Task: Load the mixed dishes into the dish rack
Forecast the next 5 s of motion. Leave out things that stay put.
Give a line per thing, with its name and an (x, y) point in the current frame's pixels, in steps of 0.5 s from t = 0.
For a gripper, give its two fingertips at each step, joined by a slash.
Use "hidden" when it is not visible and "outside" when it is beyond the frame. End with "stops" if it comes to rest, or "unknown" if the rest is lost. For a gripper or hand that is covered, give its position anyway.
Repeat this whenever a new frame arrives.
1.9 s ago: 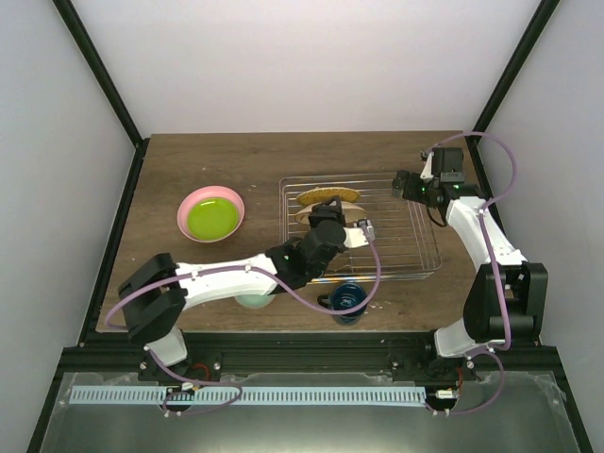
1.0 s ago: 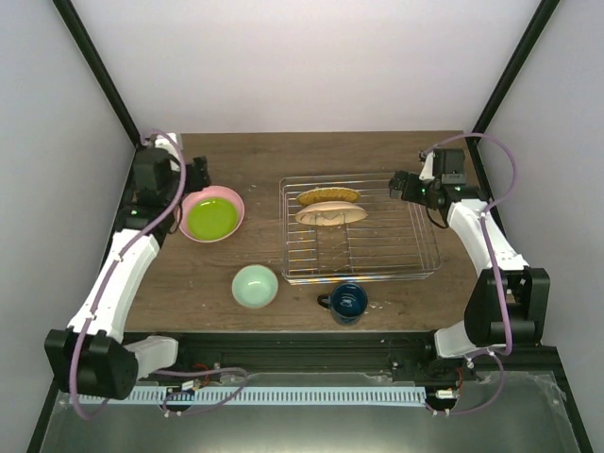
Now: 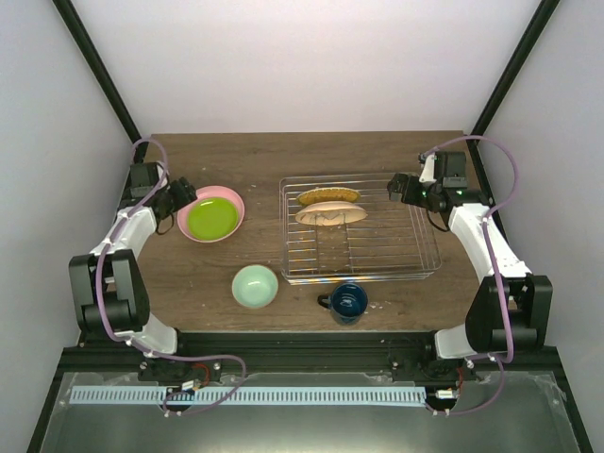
lime green plate: (212, 218) (212, 218) (212, 218) (209, 218) (214, 214) (216, 211) (219, 180) (263, 182) (314, 194) (323, 207) (330, 219)
robot's left gripper: (173, 200)/(193, 188) (178, 215)/(197, 203) (181, 222)/(199, 210) (184, 225)/(201, 213) (194, 225)/(199, 222) (196, 219)/(196, 219) (190, 186)/(190, 186) (225, 180)/(226, 181) (291, 181)/(292, 182) (317, 206)/(318, 207) (328, 218)/(328, 219)

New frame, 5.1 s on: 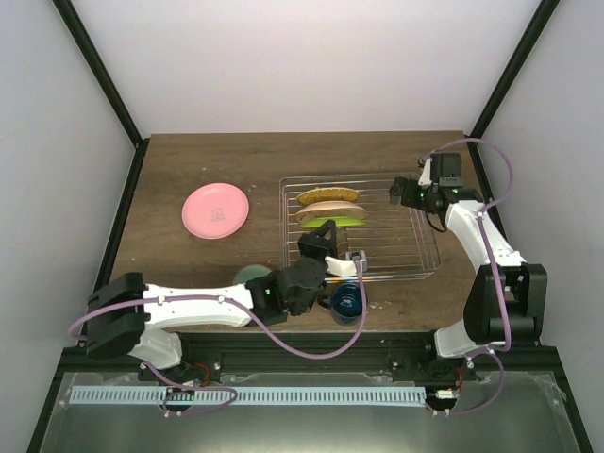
lime green plate: (332, 223) (334, 230) (332, 235) (332, 240) stops
robot's left gripper: (332, 223)/(332, 223) (336, 231)/(336, 231) (333, 232)/(333, 232) (329, 234)/(331, 243) (320, 213)/(330, 231) (192, 156)/(222, 158) (175, 187)/(197, 179) (168, 211)/(185, 199) (174, 225)/(190, 213) stops
robot's right gripper: (391, 190)/(423, 198) (392, 190)/(423, 198) (392, 190)/(423, 198) (391, 192)/(423, 200) (391, 192)/(423, 200) (391, 192)/(422, 200) (390, 192)/(421, 200) (378, 194)/(408, 200) (365, 200)/(397, 201) (363, 210)/(395, 211) (355, 217)/(386, 217)

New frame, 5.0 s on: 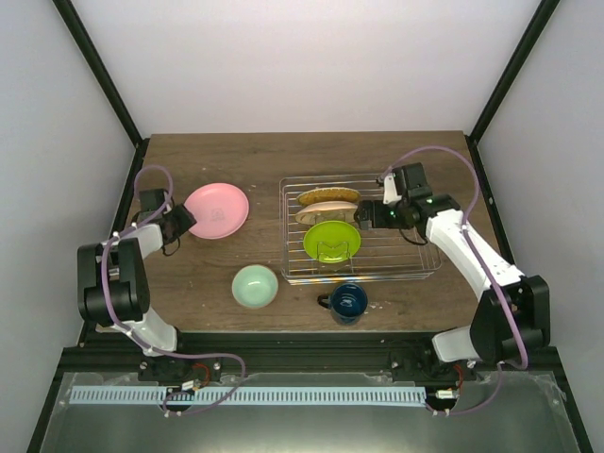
pink plate: (215, 210) (215, 210) (215, 210) (217, 210) (217, 210) (218, 204) (219, 195) (246, 195) (285, 217) (314, 242) (318, 233)
robot's left gripper: (179, 224)/(191, 214) (181, 224)/(192, 215) (184, 223)/(194, 216) (186, 220)/(193, 215) (185, 223)/(189, 219) (191, 219)/(191, 219) (187, 199)/(188, 199) (213, 185)/(213, 186) (246, 198)/(246, 198) (289, 220)/(289, 221) (287, 213)/(288, 213)
robot's right gripper: (354, 217)/(386, 217) (351, 205)/(382, 204) (348, 201)/(379, 201) (348, 198)/(379, 198) (349, 198)/(380, 198) (348, 198)/(380, 198) (348, 200)/(379, 200) stops

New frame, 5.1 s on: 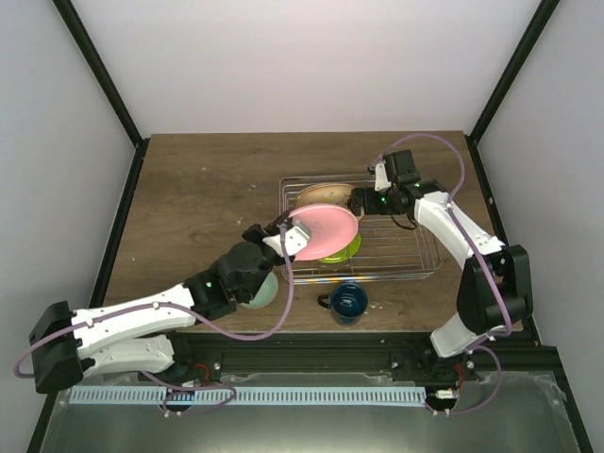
pink plate: (319, 232) (341, 238) (341, 233) (339, 238) (340, 249) (337, 257) stops
robot's left gripper: (290, 214)/(290, 214) (320, 224)/(320, 225) (324, 227)/(324, 227) (323, 231)/(323, 231) (327, 237)/(327, 237) (331, 246)/(332, 247) (326, 239)/(336, 259) (333, 245)/(349, 274) (206, 135)/(257, 147) (226, 178)/(262, 187) (246, 191)/(278, 201)
robot's right gripper: (348, 205)/(379, 204) (349, 206)/(380, 205) (349, 209)/(380, 207) (350, 210)/(381, 209) (350, 210)/(382, 209) (351, 210)/(382, 209) (354, 217)/(386, 216) (362, 219)/(396, 219) (373, 185)/(409, 186) (420, 184)/(455, 194) (418, 197)/(452, 207)

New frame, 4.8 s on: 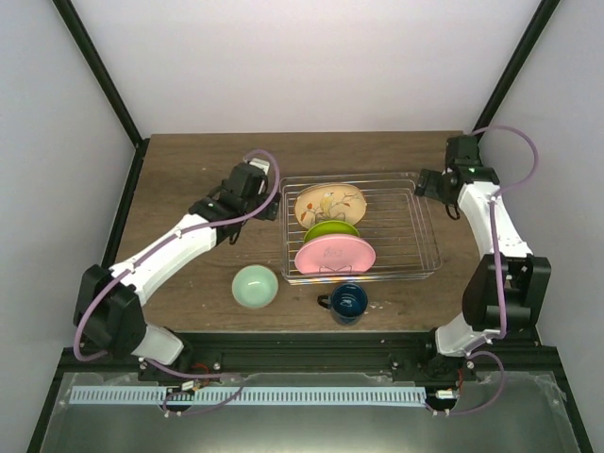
lime green plate: (332, 242) (332, 242) (332, 242) (328, 239) (311, 230) (292, 221) (281, 214) (276, 210) (272, 211) (268, 213) (265, 213)
pink plate: (335, 255) (335, 255) (335, 255) (330, 252) (311, 243) (291, 234) (280, 227) (273, 222) (270, 223) (266, 225) (263, 225)
beige plate with bird pattern: (330, 207) (330, 207) (330, 207) (327, 205) (311, 197) (292, 189) (282, 183) (278, 180) (273, 180) (268, 182) (265, 182)
wire dish rack: (358, 228) (358, 228) (358, 228) (353, 227) (336, 221) (317, 212) (305, 206) (300, 203) (295, 203) (290, 204) (288, 204)
robot's left gripper: (239, 187)/(273, 196) (252, 197)/(283, 207) (258, 211)/(287, 220) (253, 200)/(283, 209) (235, 191)/(265, 197) (215, 188)/(246, 191) (206, 183)/(236, 186) (204, 175)/(234, 179) (196, 189)/(227, 191) (184, 190)/(217, 193) (182, 168)/(217, 167)
robot's right gripper: (423, 188)/(458, 199) (413, 206)/(446, 216) (405, 209)/(438, 218) (392, 213)/(425, 219) (380, 214)/(413, 220) (370, 214)/(402, 218) (362, 214)/(394, 218) (360, 214)/(392, 217) (352, 202)/(383, 205) (351, 196)/(381, 197) (351, 196)/(382, 197)

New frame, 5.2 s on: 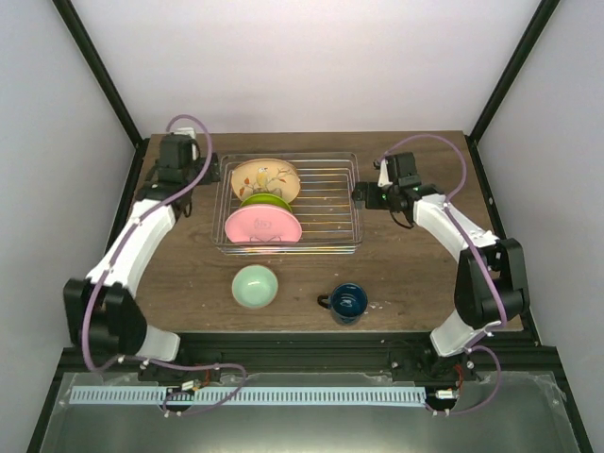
mint green bowl: (255, 286) (255, 286) (255, 286) hidden (255, 287) hidden (266, 247) (288, 211) (307, 204) (317, 208) (321, 211)
robot's left gripper: (175, 161)/(211, 159) (214, 193)/(251, 199) (259, 265)/(291, 282) (259, 291)/(288, 308) (263, 300)/(276, 309) (268, 299)/(270, 301) (286, 254)/(288, 255) (301, 215)/(302, 216) (318, 209)/(319, 210) (325, 214)/(326, 215) (329, 215)/(330, 216)
robot's right gripper: (352, 195)/(383, 196) (354, 195)/(385, 197) (360, 198)/(393, 201) (362, 199)/(395, 201) (363, 200)/(396, 202) (363, 201)/(397, 203) (352, 206)/(381, 207) (345, 206)/(362, 203) (343, 222)/(343, 216) (344, 225)/(339, 216) (337, 219)/(334, 211)

